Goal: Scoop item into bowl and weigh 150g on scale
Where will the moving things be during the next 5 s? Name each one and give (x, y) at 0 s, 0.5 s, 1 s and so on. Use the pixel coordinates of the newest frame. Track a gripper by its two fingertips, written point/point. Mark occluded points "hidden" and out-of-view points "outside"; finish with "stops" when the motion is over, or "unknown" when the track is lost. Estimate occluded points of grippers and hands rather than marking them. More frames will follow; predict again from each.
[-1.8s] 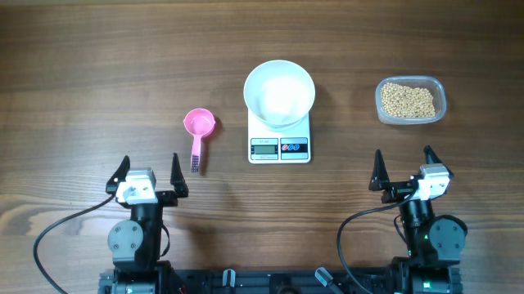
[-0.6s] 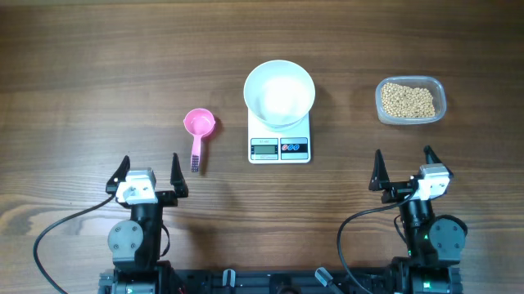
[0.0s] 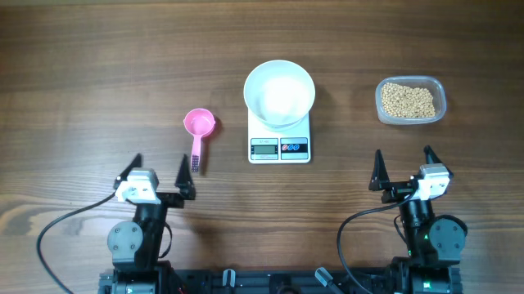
pink measuring scoop: (199, 131) (199, 131) (199, 131) (199, 131) (199, 131) (199, 131) (200, 131) (202, 130) (205, 121) (211, 101) (214, 93)
robot's left gripper: (143, 155)/(186, 157) (191, 155)/(221, 186) (168, 145)/(203, 141) (164, 156)/(196, 137) (182, 159)/(202, 146) (188, 154)/(205, 144) (203, 152)/(217, 145) (208, 148)/(210, 147) (217, 126)/(217, 126) (228, 121)/(228, 121) (232, 111)/(232, 111)
robot's right gripper: (379, 150)/(425, 147) (379, 150)/(425, 147) (379, 150)/(425, 147) (379, 150)/(425, 147) (379, 150)/(425, 147) (379, 150)/(425, 147) (379, 150)/(425, 147) (379, 150)/(425, 147) (379, 150)/(425, 147) (379, 150)/(425, 147) (366, 155)/(394, 147)

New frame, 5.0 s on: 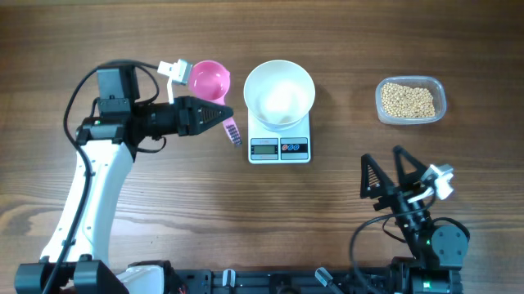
pink measuring scoop: (214, 93) (221, 63) (241, 37) (263, 31) (279, 35) (279, 35) (284, 38) (284, 38) (286, 38) (298, 41) (309, 43)
robot's left gripper: (232, 111)/(232, 111) (246, 77)/(246, 77) (262, 53)/(262, 53) (290, 38)/(290, 38) (306, 45)/(306, 45) (306, 45)/(306, 45) (311, 48)/(311, 48) (311, 48)/(311, 48) (311, 48)/(311, 48) (311, 48)/(311, 48) (305, 62)/(316, 39)
robot's right gripper: (366, 155)/(394, 147) (390, 157)/(393, 141) (361, 90)/(381, 93) (337, 62)/(341, 75) (316, 61)/(317, 75) (322, 52)/(321, 62) (319, 56)/(319, 65) (319, 59)/(318, 64) (318, 61)/(318, 64) stops

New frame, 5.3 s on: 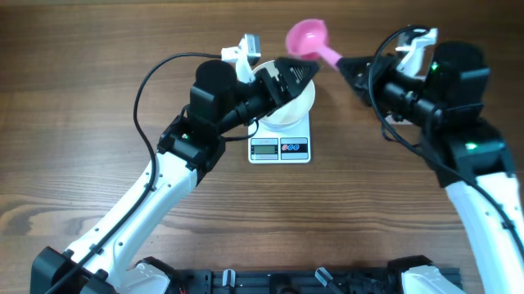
pink measuring scoop: (316, 45) (379, 51) (417, 52) (430, 51) (433, 51) stops
robot's left gripper: (294, 83)/(317, 67) (248, 138)/(285, 137) (276, 150)/(276, 150) (286, 146)/(286, 146) (294, 142)/(294, 142) (288, 143)/(288, 143) (286, 144)/(286, 144) (288, 144)/(288, 144) (288, 144)/(288, 144) (287, 147)/(287, 147) (291, 133)/(291, 133)
robot's right gripper: (343, 62)/(343, 62) (393, 70)/(393, 70) (419, 69)/(420, 69) (431, 67)/(431, 67) (445, 67)/(446, 68) stops

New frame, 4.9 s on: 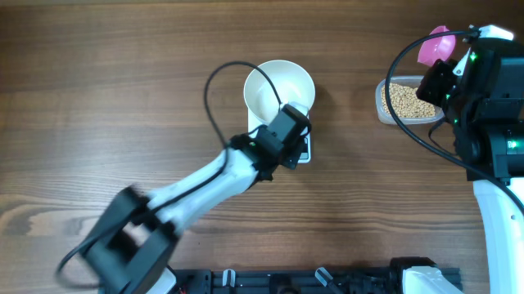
pink measuring scoop: (438, 52) (426, 59) (415, 65) (408, 72) (408, 77) (417, 76) (425, 75) (431, 73) (429, 64) (428, 55) (426, 48)
robot's left gripper: (290, 139)/(290, 139) (182, 126)/(198, 126) (134, 132)/(177, 122) (134, 132)/(177, 122) (134, 132)/(177, 122) (134, 132)/(177, 122) (134, 132)/(177, 122) (134, 132)/(177, 122) (134, 132)/(177, 122) (134, 132)/(177, 122) (159, 124)/(200, 117)
robot's right gripper: (443, 67)/(443, 68) (439, 73)/(439, 73) (425, 78)/(426, 78) (417, 83)/(417, 83) (415, 87)/(416, 87) (427, 85)/(427, 85) (427, 85)/(427, 85) (435, 83)/(435, 83) (442, 60)/(442, 60) (431, 60)/(432, 60) (430, 60)/(431, 60)

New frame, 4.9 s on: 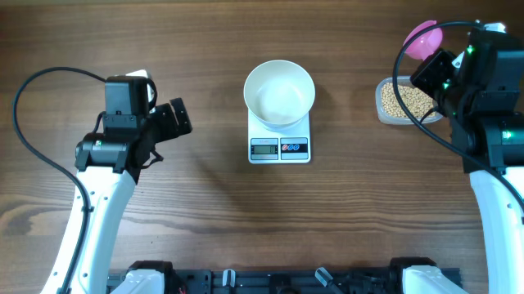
pink measuring scoop: (427, 47) (422, 49) (421, 49) (421, 49) (421, 49) (420, 51) (418, 60) (418, 66) (419, 67) (420, 68) (427, 65)
robot's left gripper: (143, 122)/(185, 112) (221, 140)/(255, 151) (224, 141)/(263, 152) stops
robot's right gripper: (431, 60)/(431, 60) (427, 60)/(428, 60) (426, 60)/(427, 60) (426, 61)/(427, 61) (426, 61)/(427, 61) (426, 61)/(427, 61) (425, 69)/(425, 69) (424, 77)/(425, 77) (424, 76)/(425, 76) (424, 77)/(424, 77) (432, 76)/(433, 76)

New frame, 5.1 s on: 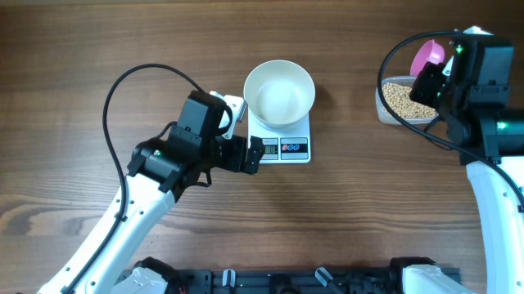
pink measuring scoop: (428, 65) (426, 73) (424, 82) (422, 90) (422, 97) (423, 103) (423, 103) (423, 103) (424, 102) (425, 100) (418, 100)
robot's right gripper: (434, 75)/(434, 75) (434, 75)/(435, 76) (440, 85)/(441, 85) (431, 96)/(432, 96) (427, 101)/(427, 101) (431, 108)/(431, 108) (421, 110)/(421, 110) (429, 106)/(429, 107) (436, 105)/(436, 105) (435, 109)/(435, 109) (422, 112)/(423, 112)

